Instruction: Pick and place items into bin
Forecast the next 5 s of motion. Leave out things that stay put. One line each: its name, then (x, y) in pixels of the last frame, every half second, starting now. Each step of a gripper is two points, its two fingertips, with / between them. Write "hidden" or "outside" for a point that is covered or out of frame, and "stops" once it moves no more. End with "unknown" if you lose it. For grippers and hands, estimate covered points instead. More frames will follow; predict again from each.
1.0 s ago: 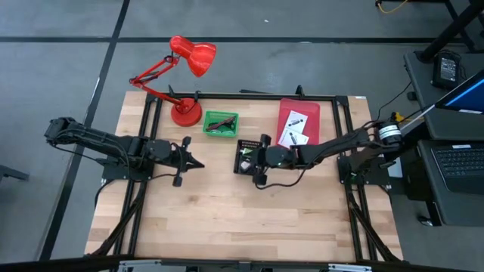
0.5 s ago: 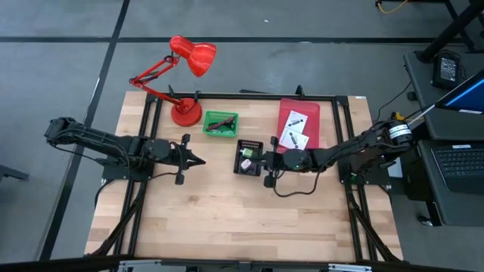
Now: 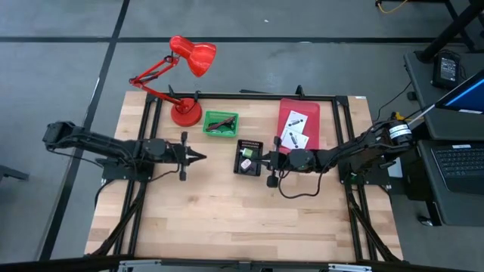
robot's left gripper: (207, 158)/(207, 158) (198, 144)/(198, 145) (193, 138)/(193, 138) stops
robot's right gripper: (253, 159)/(253, 159) (252, 154)/(252, 154) (256, 145)/(256, 145) (280, 143)/(280, 143) (292, 146)/(292, 146) (298, 154)/(298, 154) (300, 162)/(300, 162) (300, 162)/(300, 162) (306, 168)/(306, 168) stops

